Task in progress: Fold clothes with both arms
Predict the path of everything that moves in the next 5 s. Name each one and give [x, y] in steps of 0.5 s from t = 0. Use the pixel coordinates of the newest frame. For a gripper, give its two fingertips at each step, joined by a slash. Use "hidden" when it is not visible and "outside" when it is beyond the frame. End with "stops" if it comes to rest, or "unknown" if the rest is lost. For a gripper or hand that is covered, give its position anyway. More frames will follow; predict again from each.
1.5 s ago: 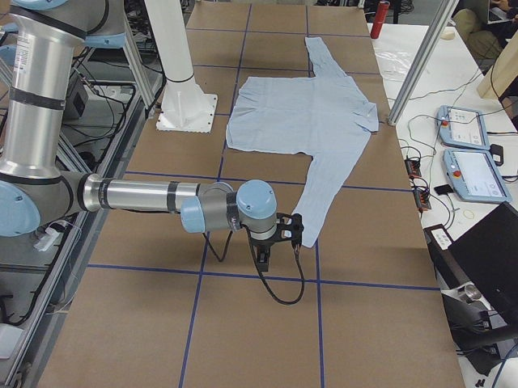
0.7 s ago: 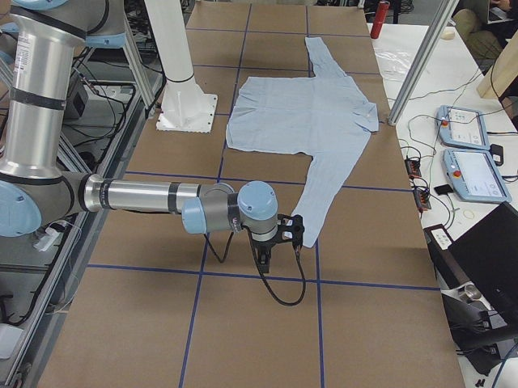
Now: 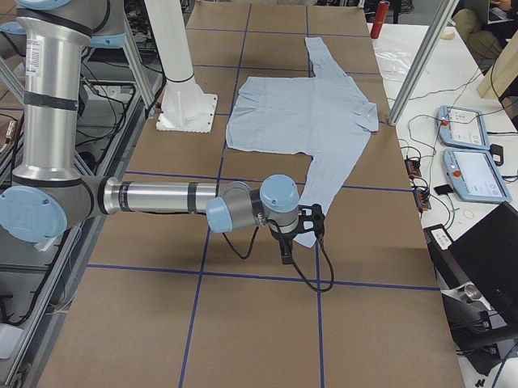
robot's right gripper: [285, 231]/[286, 258] [293, 232]/[297, 257] [293, 222]/[294, 244] [295, 223]/[295, 245] [294, 224]/[294, 244] [293, 225]/[293, 243] [291, 225]/[291, 240] [290, 223]/[291, 236] [291, 230]/[291, 231] [298, 215]/[298, 216] [317, 164]/[317, 165]

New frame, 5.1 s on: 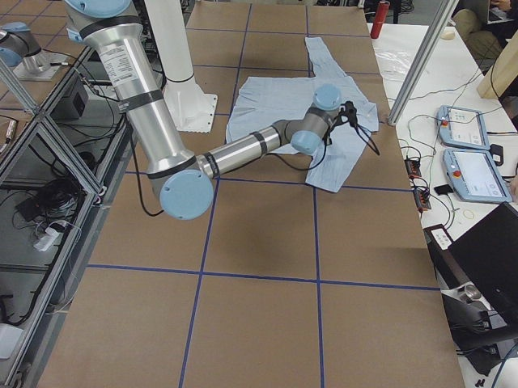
robot's left gripper: outside/[299, 1] outside/[299, 2] outside/[299, 3] outside/[299, 3] outside/[301, 4] [306, 0]/[303, 7] [307, 13]/[307, 20] [307, 22]/[309, 30] [307, 30]/[309, 37] [306, 33]/[308, 39] [305, 36]/[307, 42]
robot's right gripper: [322, 143]/[322, 144] [330, 85]/[330, 86] [327, 75]/[327, 75] [319, 83]/[319, 84] [312, 63]/[316, 73] [310, 62]/[314, 75] [312, 67]/[314, 80] [309, 86]/[310, 100] [308, 94]/[309, 108] stops

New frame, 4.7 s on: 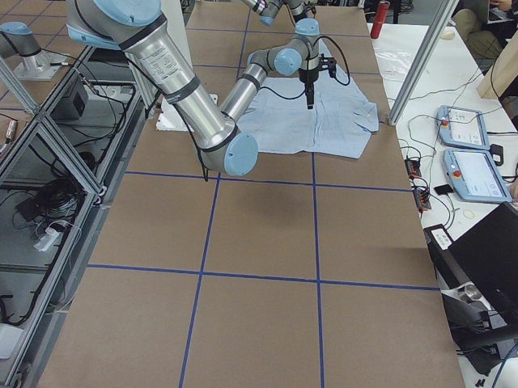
robot's left gripper: [306, 34]/[308, 40] [305, 37]/[306, 42] [305, 40]/[306, 42] [306, 41]/[306, 41] [309, 39]/[309, 40] [320, 38]/[320, 39] [322, 64]/[322, 65] [330, 80]/[331, 80] [326, 92]/[327, 92] [310, 112]/[317, 112] [304, 108]/[315, 111]
robot's right gripper: [308, 94]/[310, 109] [308, 96]/[309, 110] [308, 97]/[309, 111] [308, 99]/[309, 113] [307, 102]/[308, 116] [305, 113]/[308, 127] [307, 127]/[311, 142] [307, 134]/[311, 149] [307, 135]/[311, 150] [307, 135]/[311, 150] [306, 131]/[310, 147]

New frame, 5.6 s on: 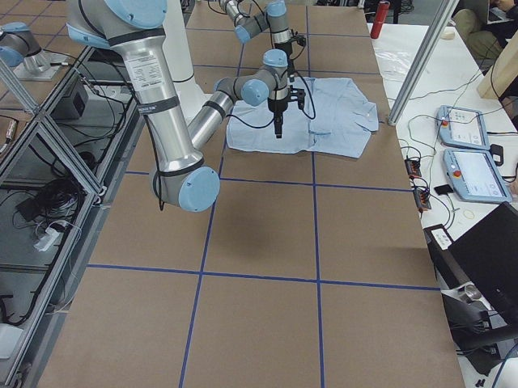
robot's left gripper: [288, 80]/[293, 85] [279, 61]/[281, 66] stops
robot's right gripper: [281, 123]/[282, 138] [253, 133]/[251, 148] [242, 140]/[239, 154] [236, 142]/[235, 153] [232, 145]/[231, 153] [230, 146]/[229, 150] [231, 147]/[231, 147] [234, 143]/[232, 152] [238, 139]/[236, 148] stops

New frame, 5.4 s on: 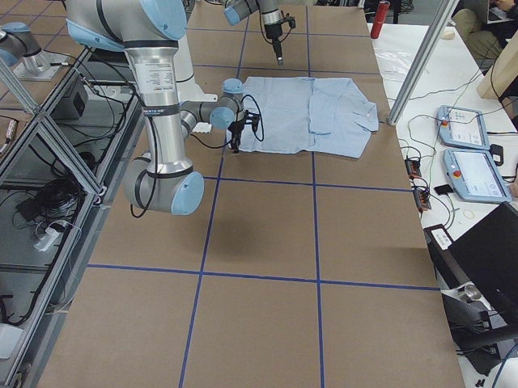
robot's left gripper: [279, 61]/[280, 66] [279, 61]/[280, 66] [279, 61]/[281, 66] [278, 61]/[280, 67] [260, 69]/[261, 77] [249, 73]/[250, 81] [250, 75]/[251, 84] [251, 76]/[252, 83] stops
robot's right gripper: [238, 145]/[236, 153] [237, 148]/[236, 151] [236, 149]/[236, 150] [238, 143]/[238, 144] [241, 135]/[241, 135] stops

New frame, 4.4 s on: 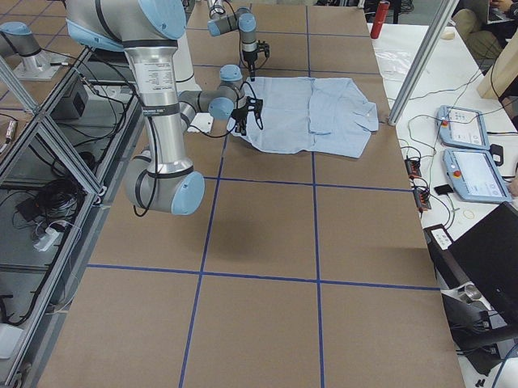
light blue long-sleeved shirt: [303, 116] [303, 116] [305, 115] [309, 114] [312, 114] [316, 114] [322, 115] [328, 115] [333, 115] stops
robot's left gripper: [252, 78]/[252, 82] [252, 79]/[252, 79] [255, 75]/[255, 75] [265, 68]/[265, 68] [267, 66]/[267, 66] [269, 62]/[269, 62] [275, 58]/[275, 58] [300, 54]/[300, 54] [326, 57]/[326, 57] [341, 62]/[341, 62] [344, 64]/[344, 64]
robot's right gripper: [244, 135]/[244, 135] [245, 136]/[245, 136] [250, 131]/[250, 131] [257, 129]/[257, 129] [262, 128]/[262, 129] [267, 127]/[267, 127] [276, 118]/[276, 118] [300, 116]/[300, 116] [334, 121]/[334, 121] [353, 125]/[353, 126] [357, 127]/[357, 127]

